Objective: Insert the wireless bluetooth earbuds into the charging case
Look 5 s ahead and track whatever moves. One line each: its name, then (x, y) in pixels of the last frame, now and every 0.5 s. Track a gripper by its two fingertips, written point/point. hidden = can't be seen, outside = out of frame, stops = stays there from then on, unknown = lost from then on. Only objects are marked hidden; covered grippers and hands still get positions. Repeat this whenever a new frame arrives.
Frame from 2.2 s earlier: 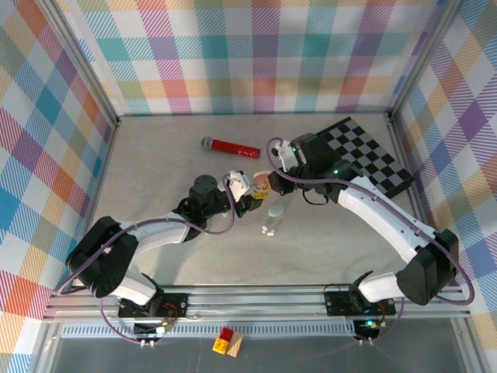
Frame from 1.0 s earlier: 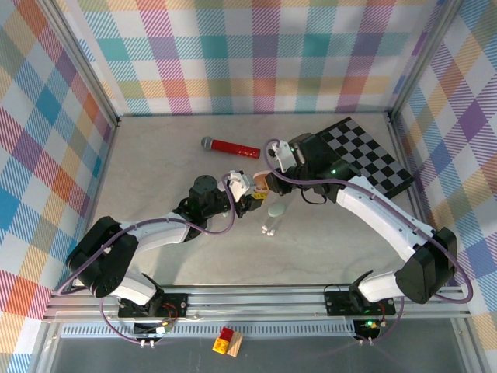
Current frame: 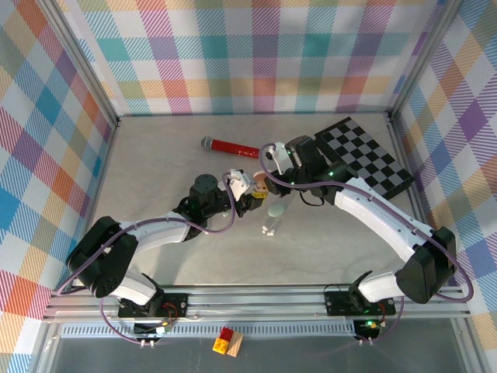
pink charging case: (262, 181) (262, 180) (262, 178) (263, 177) (263, 180) (264, 180) (265, 179) (266, 179) (269, 179) (301, 200) (300, 197)
robot's left gripper: (263, 185)/(267, 193) (263, 184)/(267, 192) (263, 182)/(268, 190) (264, 181)/(268, 189) (264, 183)/(268, 192) (264, 182)/(268, 190) (265, 177)/(269, 185) (265, 176)/(270, 184) (260, 171)/(273, 194) (251, 180)/(264, 204) (253, 185)/(267, 208)
robot's right gripper: (266, 182)/(271, 179) (265, 183)/(271, 179) (264, 187)/(275, 179) (270, 172)/(286, 166) (262, 166)/(278, 164) (273, 176)/(287, 177) (265, 174)/(271, 182) (265, 172)/(266, 176) (272, 174)/(275, 177) (301, 195)/(305, 199) (301, 189)/(307, 196)

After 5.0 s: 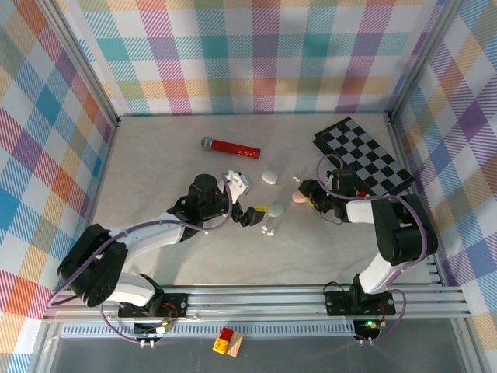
mint green charging case: (276, 210) (276, 210) (276, 210) hidden hidden hidden hidden hidden hidden (274, 198) (274, 210)
robot's left gripper: (253, 185)/(267, 208) (246, 179)/(262, 196) (222, 173)/(241, 183) (210, 169)/(231, 178) (204, 173)/(226, 178) (205, 174)/(226, 179) (206, 175)/(227, 180) (206, 175)/(227, 180) (212, 172)/(232, 181) (252, 185)/(259, 208) (271, 207)/(268, 230)
robot's right gripper: (300, 188)/(307, 196) (308, 186)/(323, 197) (270, 205)/(287, 212) (257, 198)/(273, 203) (258, 209)/(278, 206) (261, 214)/(277, 211) (259, 211)/(272, 208) (262, 211)/(271, 209) (268, 204)/(276, 200) (277, 206)/(282, 199) (275, 220)/(278, 211)

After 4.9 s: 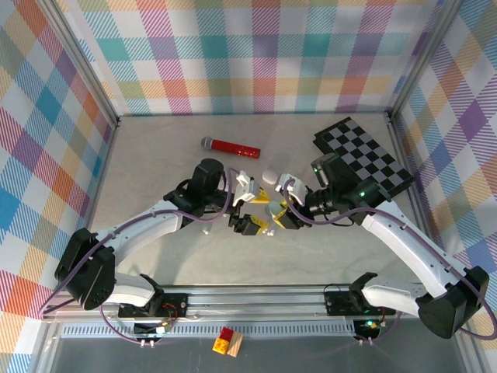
mint green charging case: (274, 209) (271, 213) (270, 214) (269, 215) (270, 215) (271, 214) (273, 213) (258, 189) (233, 159) (214, 144) (209, 143)
robot's left gripper: (269, 203)/(268, 226) (272, 213)/(268, 232) (272, 215)/(269, 231) (272, 216)/(269, 229) (271, 218)/(270, 227) (271, 217)/(270, 226) (271, 217)/(270, 226) (259, 194)/(260, 202) (230, 164)/(235, 170) (212, 151)/(218, 156) (207, 150)/(214, 154)
robot's right gripper: (276, 219)/(279, 210) (274, 223)/(276, 214) (274, 225)/(276, 216) (274, 225)/(275, 216) (274, 226)/(276, 217) (277, 221)/(282, 207) (283, 207)/(291, 192) (291, 190)/(303, 178) (278, 195)/(290, 190) (241, 203)/(252, 202) (218, 203)/(228, 202)

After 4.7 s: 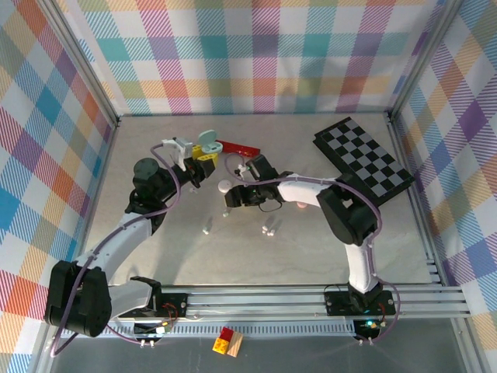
mint green earbud: (225, 214) (225, 214) (224, 219) (224, 221) (224, 221) (224, 221) (224, 221) (222, 221) (230, 220) (262, 212) (280, 209)
robot's right gripper: (227, 203)/(237, 202) (216, 204)/(225, 203) (217, 216)/(225, 214) (221, 219)/(228, 217) (223, 219)/(229, 217) (225, 219)/(229, 218) (226, 220)/(229, 219) (227, 222)/(228, 221) (234, 219)/(234, 219) (269, 210)/(269, 210) (285, 208)/(288, 208)

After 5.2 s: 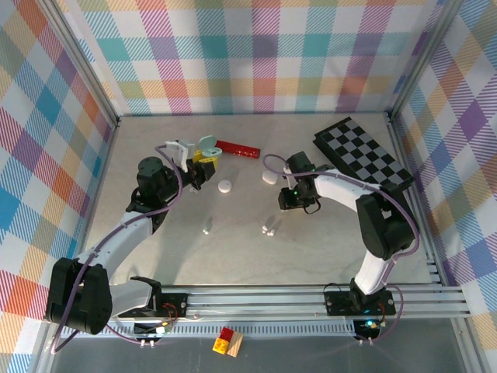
mint green charging case: (210, 147) (209, 147) (209, 146) (209, 146) (210, 147) (228, 160) (250, 178) (262, 188) (264, 191) (264, 188) (248, 170)
mint green earbud: (281, 209) hidden hidden hidden hidden hidden hidden hidden (266, 195) (265, 195) (250, 176)
robot's left gripper: (208, 154)/(215, 158) (208, 153)/(215, 157) (208, 153)/(215, 157) (208, 153)/(215, 157) (209, 154)/(215, 158) (226, 164)/(232, 170) (249, 186)/(253, 194) (259, 191)/(261, 201) (261, 194)/(262, 203) (261, 192)/(263, 201) (251, 176)/(254, 184)
robot's right gripper: (283, 206)/(291, 205) (275, 208)/(285, 203) (281, 209)/(287, 205) (283, 209)/(286, 206) (282, 208)/(285, 206) (282, 195)/(285, 195) (277, 190)/(280, 189) (270, 195)/(272, 194) (269, 194)/(271, 193) (267, 194)/(272, 192) (270, 196)/(277, 191)

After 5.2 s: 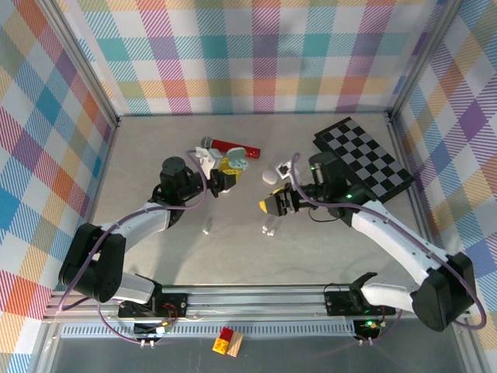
mint green charging case: (237, 159) (202, 141) (190, 136) stops
mint green earbud: (240, 164) (206, 145) (195, 141) stops
robot's left gripper: (235, 164)/(240, 170) (201, 148)/(208, 151) (191, 143)/(197, 145) stops
robot's right gripper: (261, 205)/(268, 198) (217, 235)/(227, 228) (204, 235)/(211, 228) (203, 232)/(209, 227) (205, 231)/(207, 229) (238, 220)/(239, 219) (219, 220)/(227, 215) (203, 224)/(211, 219) (204, 227)/(210, 224) (205, 226)/(208, 224) (209, 224)/(209, 224)

